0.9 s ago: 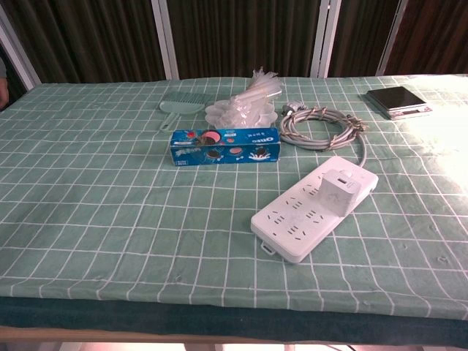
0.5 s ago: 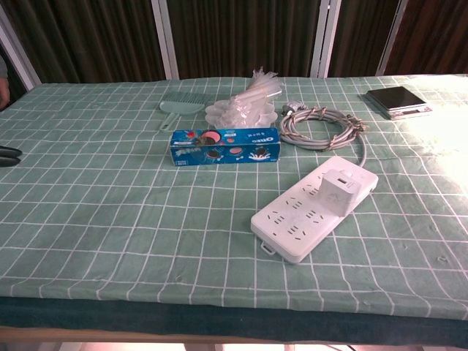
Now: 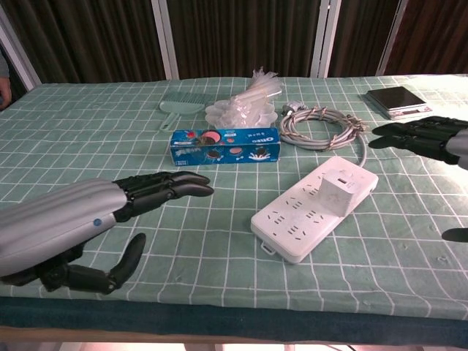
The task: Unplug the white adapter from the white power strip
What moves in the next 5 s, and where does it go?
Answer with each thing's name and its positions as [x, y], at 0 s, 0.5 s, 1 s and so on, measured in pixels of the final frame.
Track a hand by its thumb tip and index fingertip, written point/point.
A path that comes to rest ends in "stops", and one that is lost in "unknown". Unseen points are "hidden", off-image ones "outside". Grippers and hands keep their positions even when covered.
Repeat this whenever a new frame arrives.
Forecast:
left robot hand: [142, 235]/[214, 191] [228, 249]/[288, 216] [267, 246]/[317, 219] [282, 252]/[326, 228] [280, 256]/[326, 232] [277, 258]/[323, 234] [273, 259]/[320, 235] [273, 259]/[320, 236] stops
right robot hand: [442, 235]/[369, 145] [393, 230]/[323, 151] [388, 227]/[317, 151] [374, 235]/[302, 166] [367, 241]/[294, 178] [360, 233]/[290, 178] [353, 224]/[295, 184] [346, 219]/[301, 189] [343, 218]/[307, 195] [343, 217]/[311, 197] [339, 217]/[308, 194]

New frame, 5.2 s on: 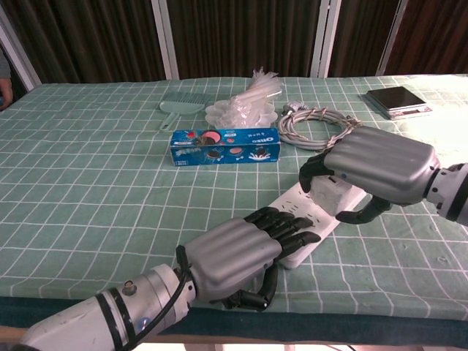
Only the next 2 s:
white adapter: [332, 192] [356, 172] [439, 191] [461, 222] [453, 227]
left robot hand: [273, 261]/[320, 239] [263, 249]/[310, 226] [243, 221]/[287, 187] [195, 205]/[238, 163] [143, 192]/[189, 146]
right robot hand: [336, 216]/[306, 192] [359, 198]/[328, 170] [443, 208]/[406, 184] [467, 212]/[438, 171] [467, 190]/[450, 126]

